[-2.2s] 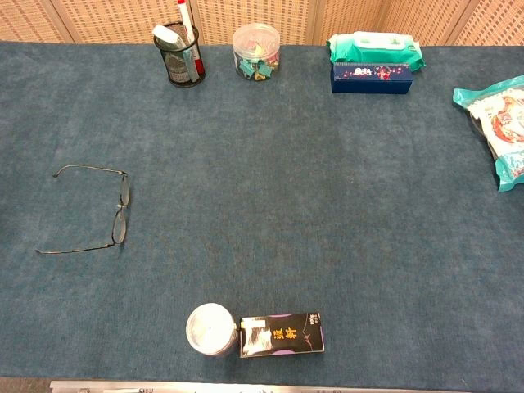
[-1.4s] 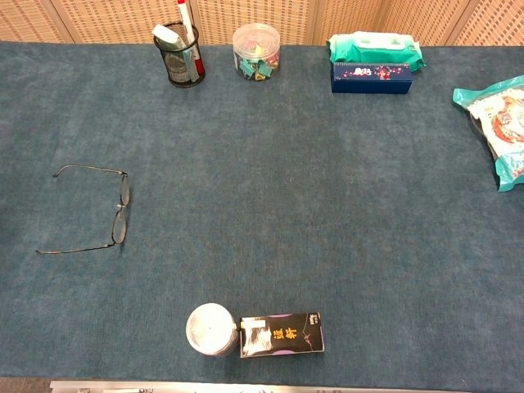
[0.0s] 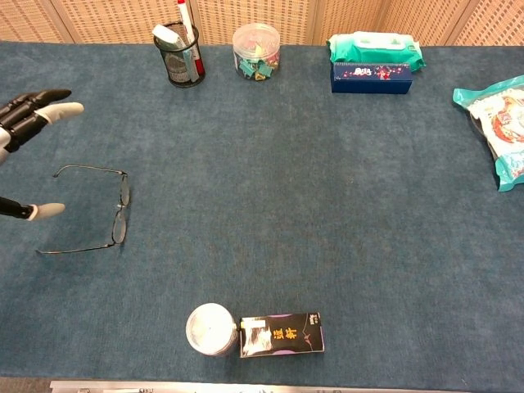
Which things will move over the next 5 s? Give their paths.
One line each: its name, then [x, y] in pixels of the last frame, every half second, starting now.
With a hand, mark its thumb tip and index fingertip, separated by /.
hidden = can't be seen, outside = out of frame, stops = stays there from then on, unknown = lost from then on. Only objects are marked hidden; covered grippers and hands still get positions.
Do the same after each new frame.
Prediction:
thin metal-framed eyeglasses: [105, 211] [105, 211] [105, 211] [105, 211] [105, 211] [105, 211] [105, 211] [105, 211] [105, 211] [115, 215] [131, 218]
white and black robot hand: [64, 207]/[83, 108] [88, 214]/[117, 123] [97, 213]/[132, 127] [100, 217]/[136, 135] [110, 228]/[148, 150] [122, 232]/[164, 156] [132, 232]/[178, 158] [118, 222]/[163, 146] [109, 223]/[153, 150] [135, 230]/[184, 160] [156, 237]/[210, 171]

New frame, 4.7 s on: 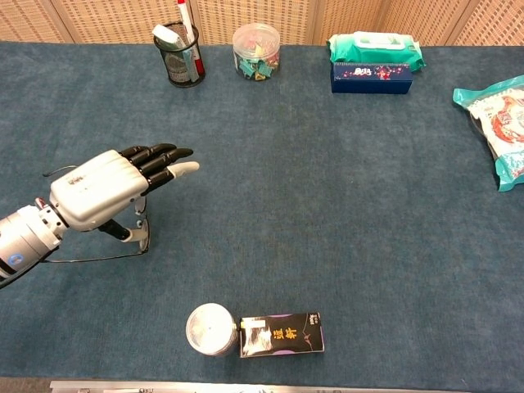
thin metal-framed eyeglasses: [122, 218] [137, 218] [150, 213] [163, 210] stops
white and black robot hand: [147, 233]/[198, 165] [162, 239]/[218, 175] [134, 221]/[189, 150] [99, 201]/[150, 122] [67, 184]/[108, 89] [62, 155]/[86, 56] [74, 135]/[90, 36] [94, 135]/[107, 38] [110, 133]/[116, 34] [118, 136]/[122, 34] [128, 156]/[137, 51]

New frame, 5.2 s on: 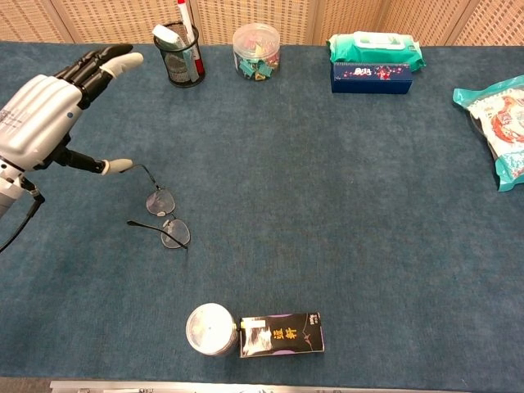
white and black robot hand: [132, 163]/[142, 57] [151, 186]/[168, 85] [162, 198]/[184, 98] [158, 192]/[179, 86] [143, 179]/[161, 76] [157, 181]/[176, 81] [160, 188]/[181, 91] [167, 198]/[189, 102] [172, 206]/[196, 109] [167, 195]/[189, 91] [155, 179]/[173, 79]

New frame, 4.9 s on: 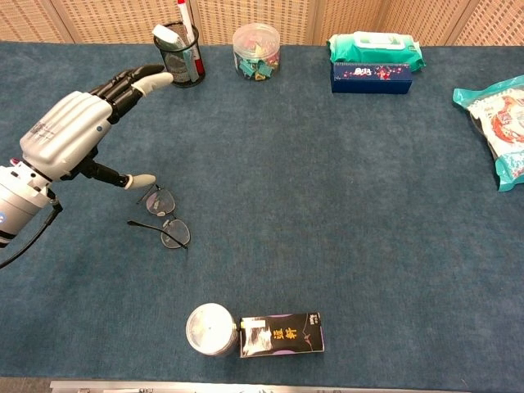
white and black robot hand: [155, 179]/[173, 77] [157, 182]/[173, 84] [157, 188]/[173, 93] [161, 199]/[178, 105] [165, 210]/[185, 118] [167, 219]/[191, 131] [126, 191]/[141, 90] [72, 183]/[66, 54] [77, 206]/[71, 68] [107, 231]/[112, 95] [136, 231]/[149, 107]

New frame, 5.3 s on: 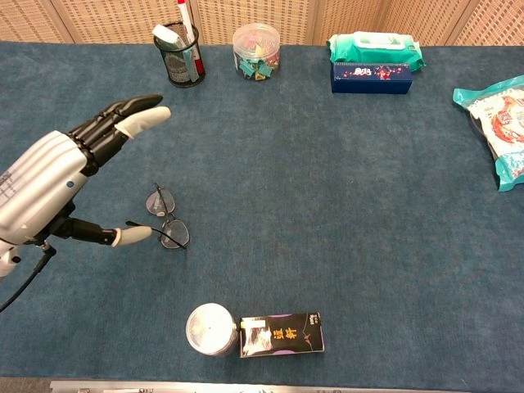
white and black robot hand: [151, 230]/[169, 112] [156, 223]/[176, 114] [162, 216]/[179, 115] [165, 218]/[186, 121] [170, 218]/[191, 123] [170, 216]/[190, 124] [169, 213]/[187, 120] [166, 201]/[186, 122] [163, 193]/[185, 125] [163, 195]/[186, 133] [166, 200]/[191, 140]

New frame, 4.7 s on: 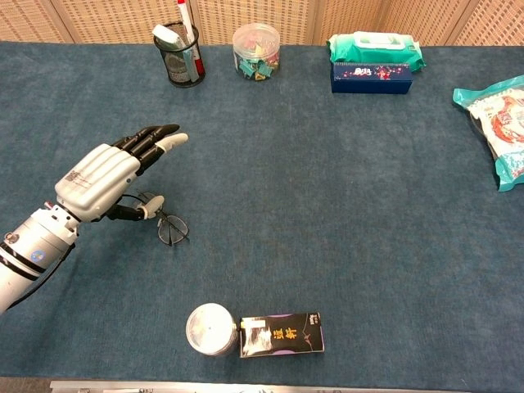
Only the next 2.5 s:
thin metal-framed eyeglasses: [159, 217] [160, 220] [163, 224] stops
white and black robot hand: [163, 197]/[187, 136] [168, 201]/[194, 143] [174, 208]/[201, 151] [176, 211]/[203, 155] [170, 204]/[196, 143] [89, 166]/[112, 88]

